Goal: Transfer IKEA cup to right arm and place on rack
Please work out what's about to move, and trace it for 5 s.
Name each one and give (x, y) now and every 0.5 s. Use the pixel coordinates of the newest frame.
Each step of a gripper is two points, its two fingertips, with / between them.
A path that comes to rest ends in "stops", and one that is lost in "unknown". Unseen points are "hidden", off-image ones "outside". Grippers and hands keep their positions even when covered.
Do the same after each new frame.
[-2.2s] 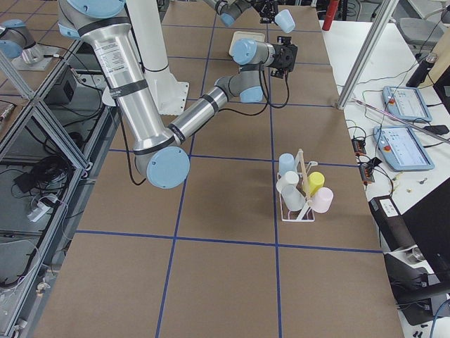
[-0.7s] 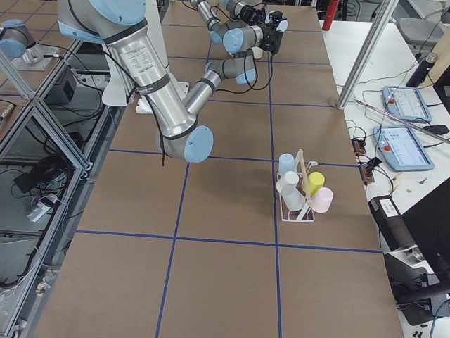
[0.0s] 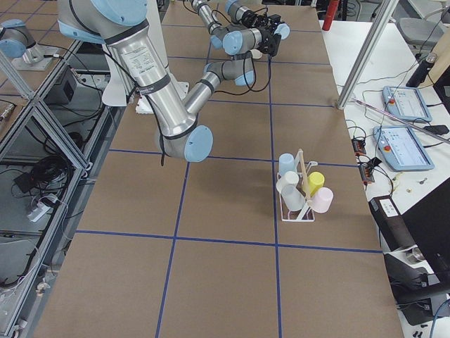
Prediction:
light blue cup: (281, 31) (280, 33) (279, 35) (279, 35) (281, 34) (284, 34) (296, 55) (312, 85) (319, 115) (319, 139) (318, 150)
robot's left gripper: (272, 34)/(272, 33) (270, 37)/(270, 36) (269, 38)/(270, 38) (269, 39)/(269, 38) (267, 42)/(272, 34) (262, 44)/(272, 26) (257, 37)/(265, 18) (255, 33)/(261, 17) (255, 32)/(259, 17) stops
robot's right gripper: (284, 22)/(278, 43) (284, 23)/(278, 43) (284, 24)/(279, 44) (285, 26)/(280, 41) (285, 25)/(281, 40) (288, 24)/(284, 40) (302, 35)/(298, 51) (319, 77)/(316, 93) (327, 110)/(325, 124) (325, 137)/(324, 149) (327, 145)/(325, 156)

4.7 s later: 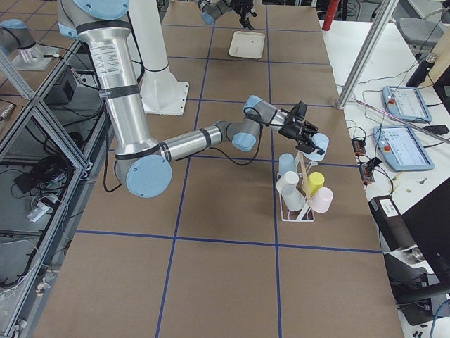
light blue cup: (318, 147) (318, 152) (317, 153) (317, 155) (317, 157) (316, 158) (315, 161) (313, 167) stops
robot's left gripper: (253, 29)/(256, 17) (253, 30)/(256, 17) (253, 30)/(256, 18) (253, 30)/(256, 18) (253, 30)/(256, 18) (253, 30)/(256, 18) (253, 30)/(256, 18) (253, 30)/(256, 18) (256, 24)/(259, 13) (265, 13)/(266, 5) (275, 1)/(273, 3)
robot's right gripper: (326, 142)/(324, 153) (326, 147)/(325, 158) (325, 149)/(324, 159) (327, 151)/(325, 161) (326, 153)/(324, 163) (324, 154)/(322, 164) (322, 155)/(320, 167) (318, 153)/(317, 168) (325, 147)/(325, 163) (341, 151)/(344, 168) (331, 169)/(338, 188)

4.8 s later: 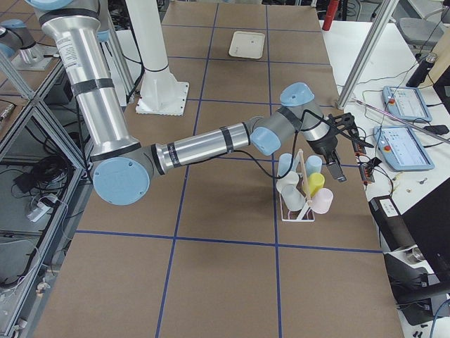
robot's left gripper: (273, 4)/(272, 3) outside/(270, 3) outside/(266, 1) outside/(264, 5) outside/(258, 6) outside/(254, 3) outside/(250, 3) outside/(248, 0) outside stops
robot's right gripper: (337, 162)/(343, 181) (314, 175)/(321, 196) (300, 178)/(304, 200) (288, 192)/(292, 214) (272, 205)/(276, 228) (260, 211)/(263, 235) (257, 209)/(260, 233) (257, 208)/(259, 233) (257, 206)/(260, 230) (255, 207)/(257, 231) (250, 209)/(251, 233)

